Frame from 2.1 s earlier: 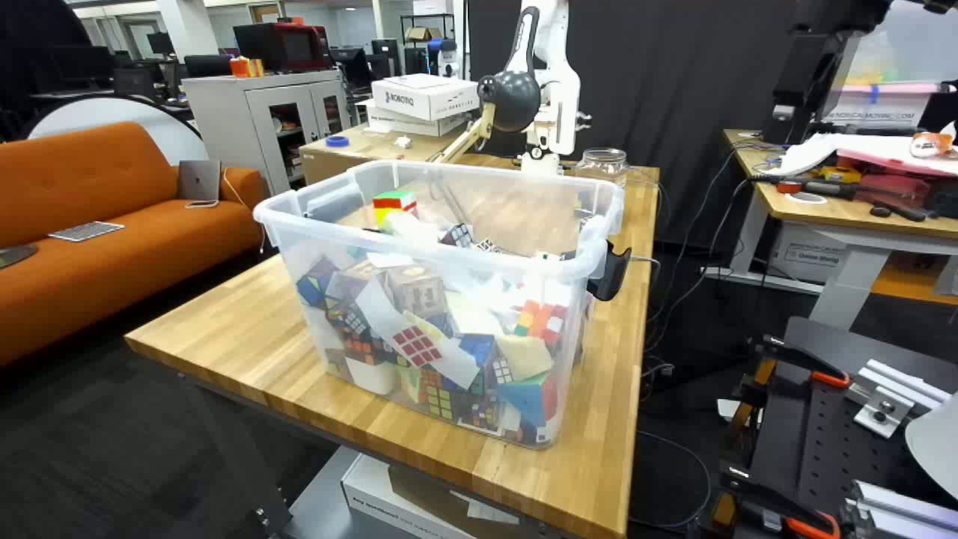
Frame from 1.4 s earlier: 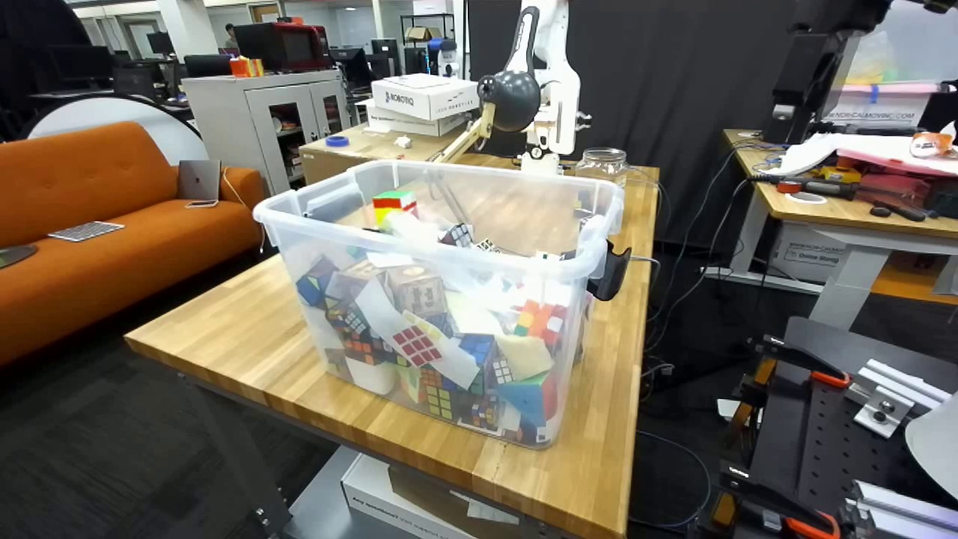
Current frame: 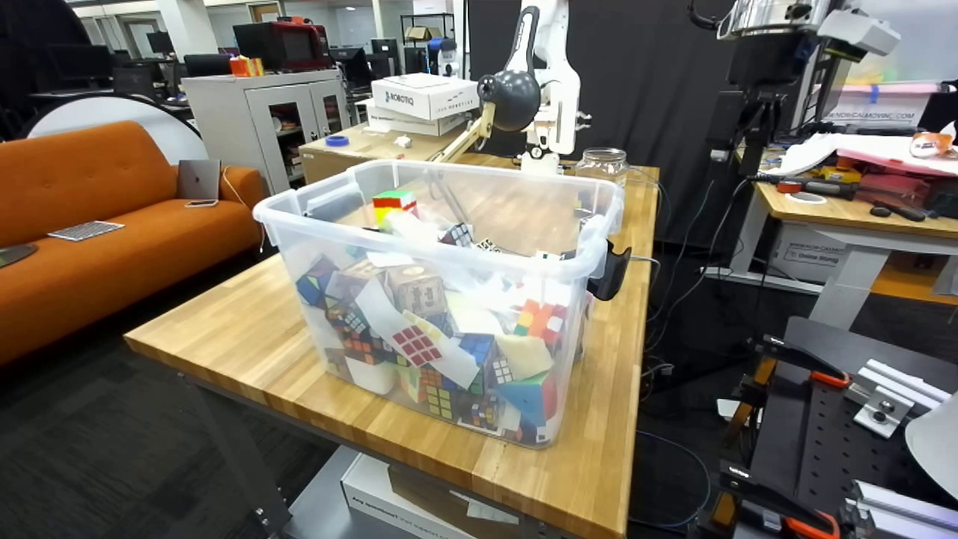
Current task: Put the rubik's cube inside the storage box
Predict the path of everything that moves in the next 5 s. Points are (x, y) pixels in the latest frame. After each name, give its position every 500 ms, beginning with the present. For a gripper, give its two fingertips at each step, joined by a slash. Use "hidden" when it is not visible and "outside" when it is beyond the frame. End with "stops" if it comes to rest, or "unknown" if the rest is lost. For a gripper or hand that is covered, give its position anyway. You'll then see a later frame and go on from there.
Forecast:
gripper: (745, 173)/(719, 180) (717, 167)/(681, 168) (676, 178)/(633, 180) (675, 175)/(632, 177) (673, 176)/(626, 176) (652, 195)/(605, 196) (651, 194)/(604, 194) (640, 210)/(594, 206) (634, 244)/(592, 240) (632, 243)/(590, 240) (630, 254)/(588, 252)

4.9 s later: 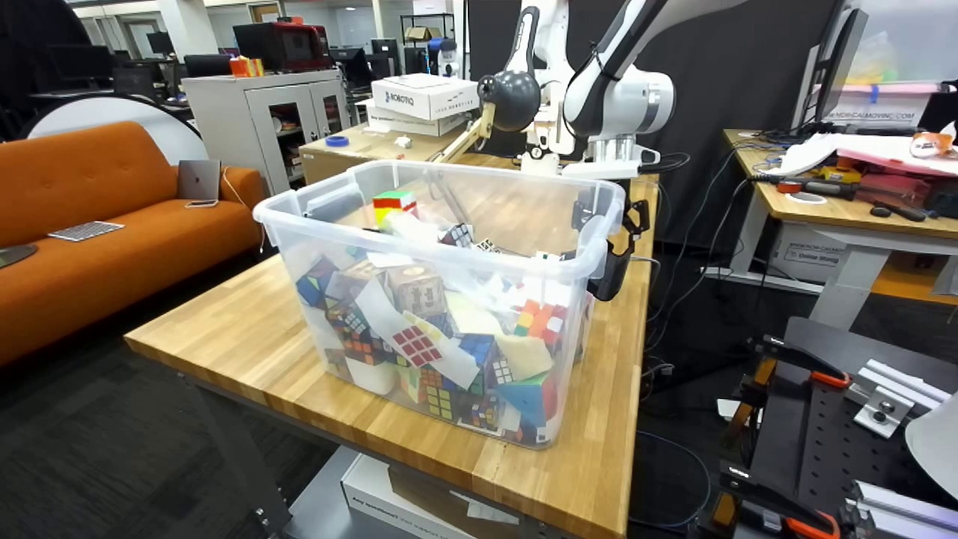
black-edged rubik's cube: (581, 295) (581, 295) (581, 295) (581, 295) (575, 242) (569, 185) (564, 136) (564, 142) (578, 177) (566, 215) (554, 254)
gripper: (630, 252)/(589, 249) (622, 266)/(582, 264) (623, 275)/(583, 275) (617, 277)/(591, 277) (610, 249)/(584, 247) (601, 185)/(576, 179) (578, 142)/(548, 131) (573, 157)/(535, 145) (592, 193)/(554, 184) (583, 217)/(546, 211) (570, 255)/(534, 253)

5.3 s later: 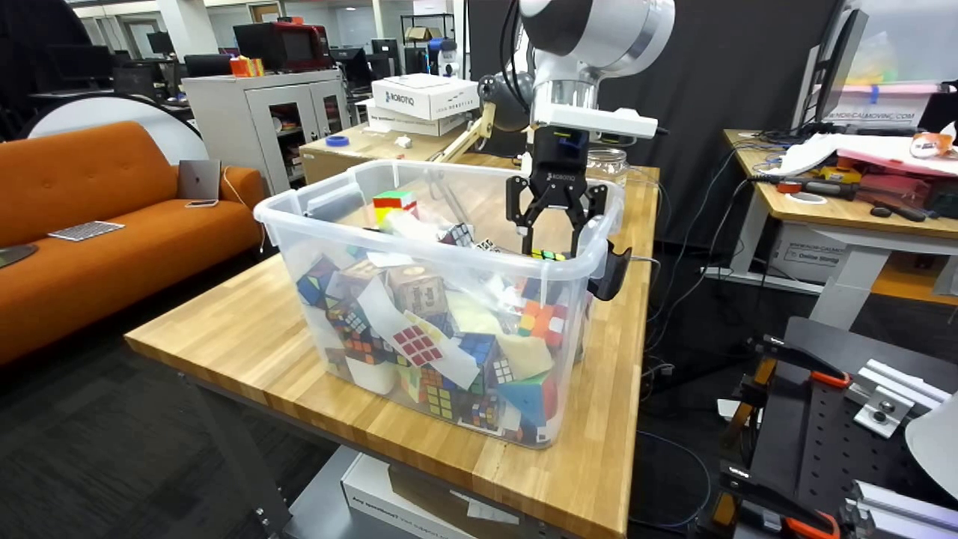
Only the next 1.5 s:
black-edged rubik's cube: (548, 274) (515, 288) (509, 292) (509, 292)
gripper: (574, 257)/(531, 255) (573, 231)/(517, 225) (585, 173)/(532, 153) (661, 147)/(610, 124)

